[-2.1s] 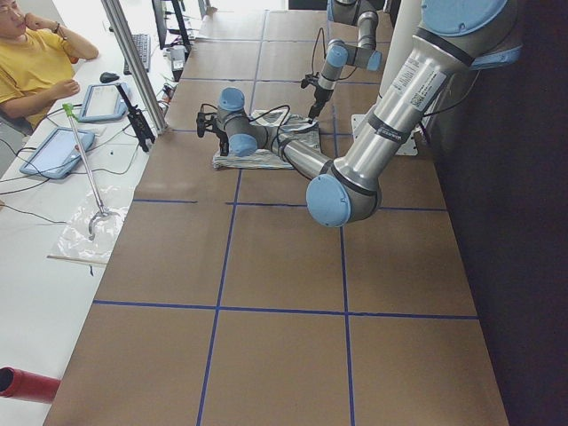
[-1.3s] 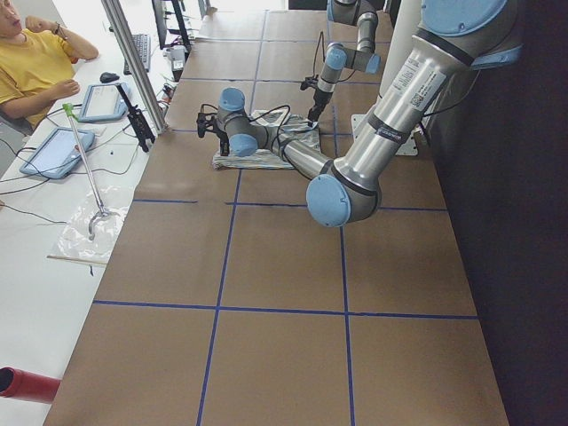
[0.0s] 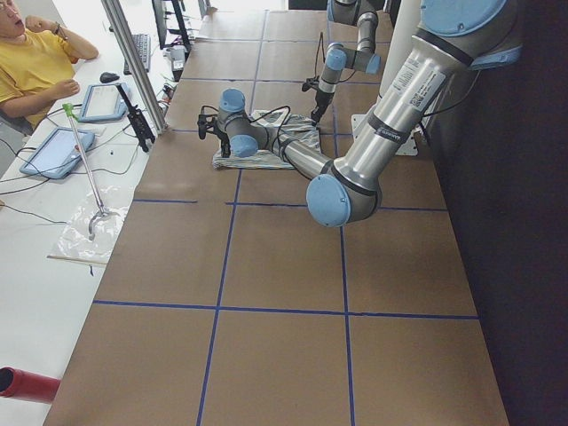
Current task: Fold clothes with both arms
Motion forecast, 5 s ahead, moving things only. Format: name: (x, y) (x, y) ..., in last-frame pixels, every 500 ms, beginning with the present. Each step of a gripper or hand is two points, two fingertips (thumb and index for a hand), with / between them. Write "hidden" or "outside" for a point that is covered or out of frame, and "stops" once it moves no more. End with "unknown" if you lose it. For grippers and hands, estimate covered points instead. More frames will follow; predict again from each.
striped shirt: (269, 141) (269, 141) (269, 141) (269, 141) (269, 141) (271, 140) (281, 136) (280, 136) (276, 136) (273, 135) (271, 135)
human hand on the left: (29, 27)/(25, 20) (32, 21)/(27, 14) (35, 17)/(29, 10) (35, 17)/(29, 10) (34, 16)/(29, 8) (34, 16)/(28, 7) (34, 18)/(28, 11) (31, 17)/(24, 9) stops
robot's left gripper: (225, 156)/(225, 144) (237, 152)/(236, 140) (287, 158)/(283, 146) (316, 168)/(311, 157) (322, 169)/(317, 160) (320, 163)/(320, 163) (331, 143)/(331, 142) (333, 125)/(332, 125) (298, 128)/(298, 128) (262, 141)/(262, 140) (233, 153)/(231, 145)
robot's right gripper: (315, 125)/(316, 125) (315, 123)/(315, 122) (315, 121)/(316, 121) (314, 120)/(315, 120) (314, 120)/(314, 119) (314, 119)/(314, 119) (327, 110)/(327, 110) (321, 96)/(322, 96) (287, 98)/(287, 98) (257, 112)/(258, 112) (237, 111)/(245, 106)

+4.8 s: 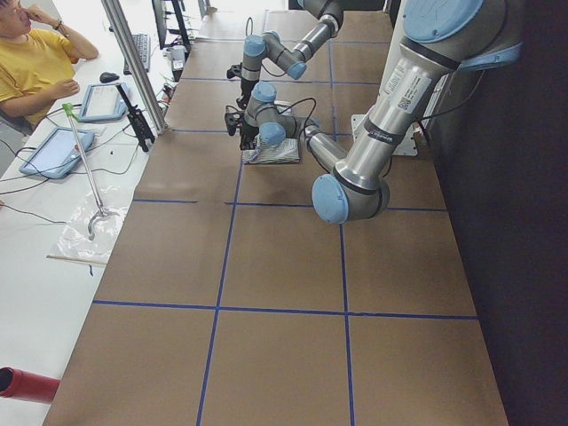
robot's left gripper: (240, 150)/(239, 148) (233, 154)/(230, 141) (236, 174)/(237, 160) (223, 221)/(233, 206) (215, 261)/(227, 243) (212, 280)/(225, 259) (223, 300)/(237, 271) (229, 295)/(244, 267) (236, 284)/(250, 256) (254, 299)/(264, 269) (266, 305)/(274, 274)
robot's right gripper: (244, 114)/(247, 112) (235, 101)/(246, 95) (240, 71)/(247, 64) (251, 41)/(252, 33) (267, 26)/(265, 20) (273, 25)/(271, 18) (278, 24)/(275, 17) (281, 23)/(278, 17) (280, 17)/(278, 11) stops

